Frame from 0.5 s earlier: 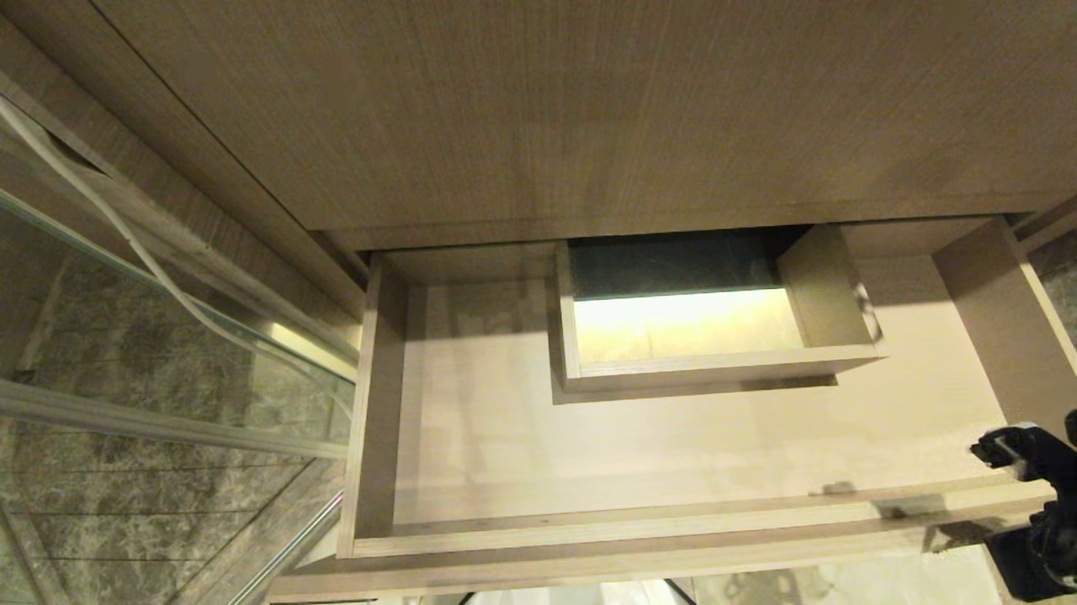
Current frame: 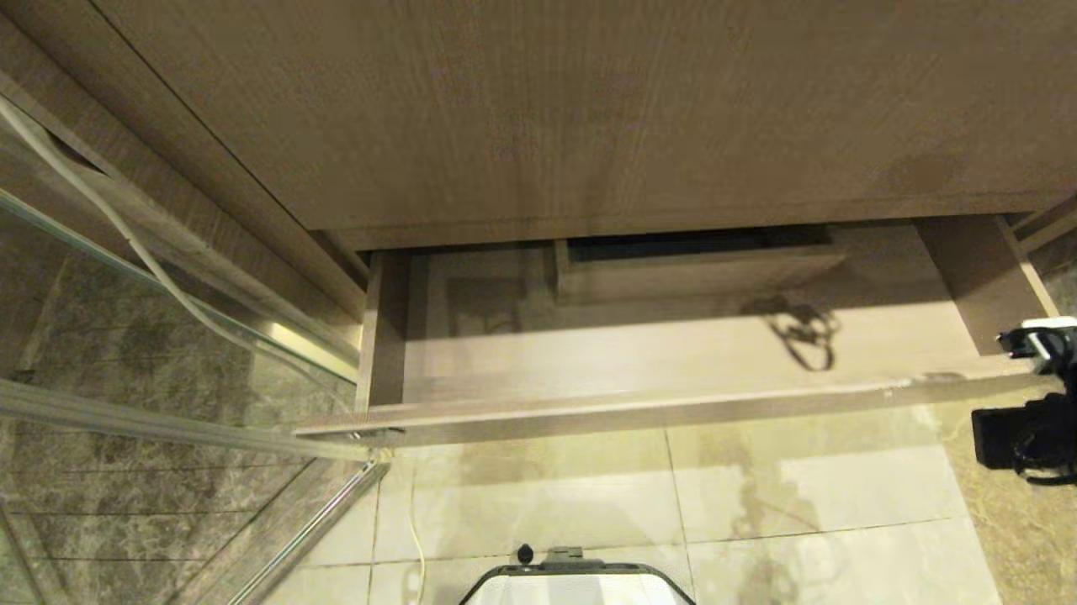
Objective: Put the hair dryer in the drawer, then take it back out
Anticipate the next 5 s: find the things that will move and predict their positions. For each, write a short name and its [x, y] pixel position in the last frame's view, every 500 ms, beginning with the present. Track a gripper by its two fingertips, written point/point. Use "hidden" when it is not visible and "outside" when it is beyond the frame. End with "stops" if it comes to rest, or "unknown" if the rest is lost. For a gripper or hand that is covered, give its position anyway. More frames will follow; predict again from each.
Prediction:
light wooden drawer: [690, 329] [687, 305] [685, 281] [683, 265] stops
robot's right gripper: [987, 407]/[990, 406] [1046, 328]/[1049, 328] outside [1075, 423]/outside [1062, 420]/[1065, 419] [1059, 445]/[1062, 445] outside outside stops

